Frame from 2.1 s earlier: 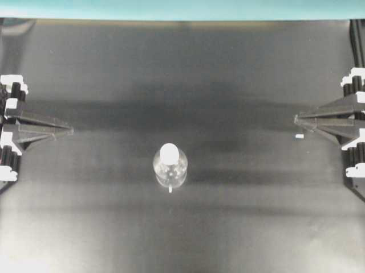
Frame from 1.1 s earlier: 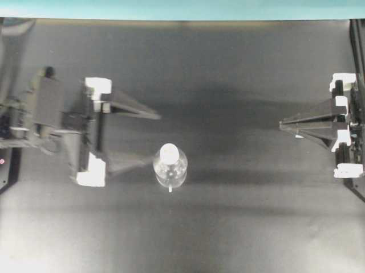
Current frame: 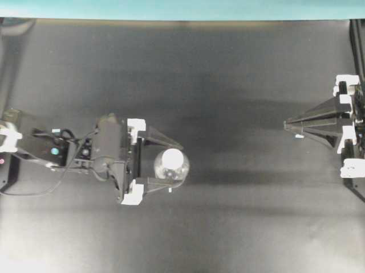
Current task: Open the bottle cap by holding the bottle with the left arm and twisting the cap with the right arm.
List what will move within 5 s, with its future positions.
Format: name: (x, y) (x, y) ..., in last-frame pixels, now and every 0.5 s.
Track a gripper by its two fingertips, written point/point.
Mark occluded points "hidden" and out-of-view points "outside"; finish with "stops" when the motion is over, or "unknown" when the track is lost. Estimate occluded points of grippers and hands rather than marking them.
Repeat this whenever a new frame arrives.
white bottle cap: (172, 159) (179, 159) (172, 156) (165, 154) stops
robot's left gripper: (188, 150)/(184, 189) (190, 152)/(187, 190) (183, 156)/(181, 193) stops
robot's right gripper: (291, 128)/(291, 123) (291, 128)/(290, 123) (290, 129)/(290, 124) (286, 146)/(287, 142) (245, 167)/(265, 135) (171, 168)/(200, 140) (146, 170)/(175, 144) (156, 164)/(173, 148) (163, 164)/(175, 147) (169, 164)/(167, 144) (175, 160)/(163, 143)

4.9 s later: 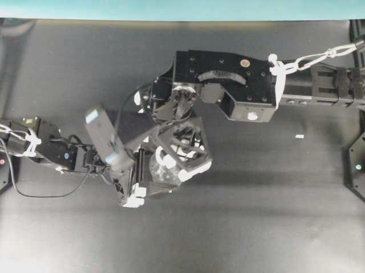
robot's right gripper: (175, 161)/(164, 143) (173, 160)/(162, 142) (184, 162)/(166, 131) (192, 166)/(182, 127) (156, 153)/(180, 118) (154, 160)/(180, 128) (153, 167)/(176, 137) (160, 173)/(175, 151) (161, 166)/(173, 148) (157, 172)/(176, 144) (164, 166)/(174, 147)

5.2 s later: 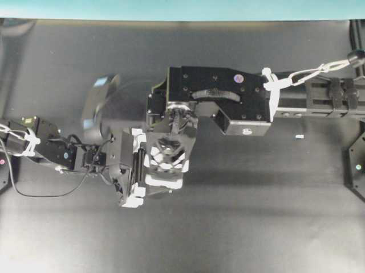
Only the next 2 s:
robot's right gripper: (169, 166)/(173, 146) (173, 166)/(163, 147) (174, 165)/(163, 146) (179, 173)/(160, 135) (204, 168)/(193, 125)

